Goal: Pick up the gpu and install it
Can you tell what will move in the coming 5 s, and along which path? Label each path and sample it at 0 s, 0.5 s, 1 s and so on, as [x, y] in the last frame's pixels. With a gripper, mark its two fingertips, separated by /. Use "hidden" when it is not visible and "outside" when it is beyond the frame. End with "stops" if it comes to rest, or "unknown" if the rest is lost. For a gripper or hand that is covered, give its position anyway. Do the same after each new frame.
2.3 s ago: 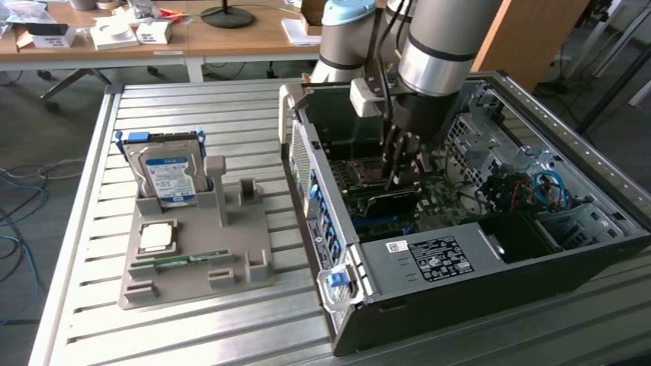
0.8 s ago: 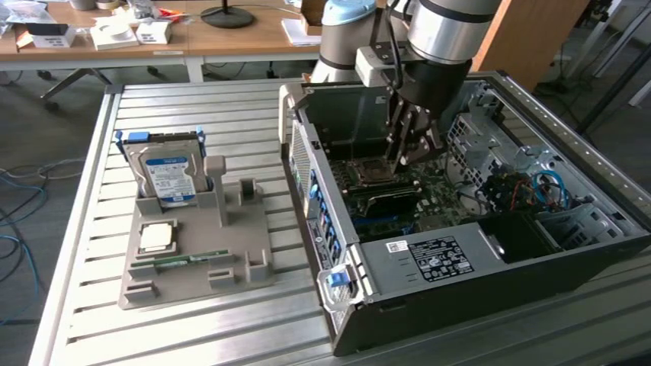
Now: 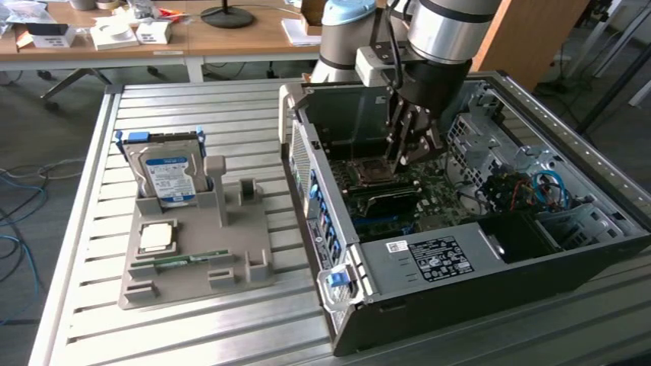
gripper: [394, 157]/[400, 169] [394, 157]/[400, 169] [396, 162]/[397, 164] [397, 163]/[397, 163] [397, 163]/[397, 163] [396, 165]/[396, 165] [395, 167]/[396, 167] [394, 170]/[395, 170] [394, 172]/[394, 173] stops

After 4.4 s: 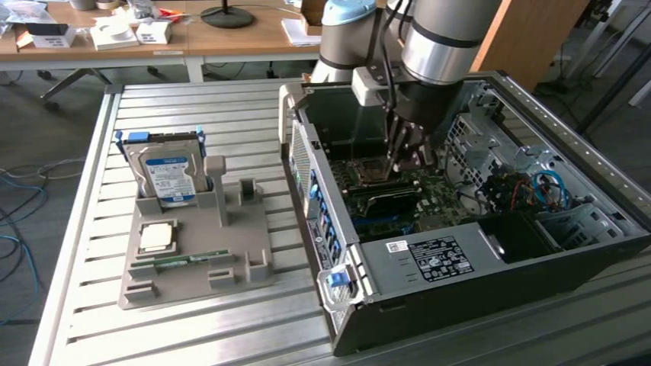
gripper: [393, 174]/[393, 174] [392, 176]/[392, 177] [391, 179]/[392, 179] [390, 182]/[391, 182] [389, 184]/[390, 185] [389, 186]/[389, 186] [386, 186]/[386, 187] [383, 187]/[383, 188] stops

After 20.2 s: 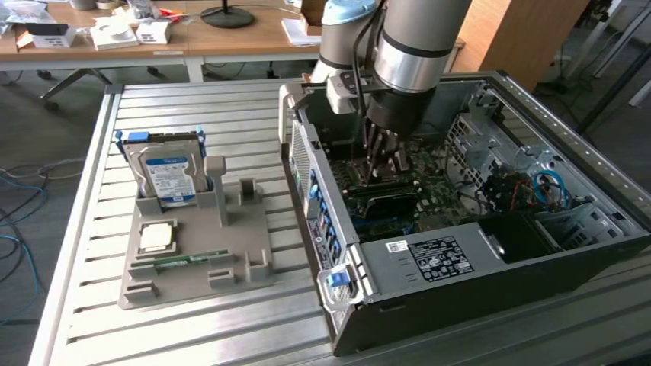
gripper: [374, 179]/[374, 179] [374, 179]/[374, 179] [373, 180]/[374, 180] [373, 180]/[374, 180] [362, 182]/[362, 182] [356, 184]/[356, 184] [349, 185]/[349, 186] [346, 186]/[346, 187] stops

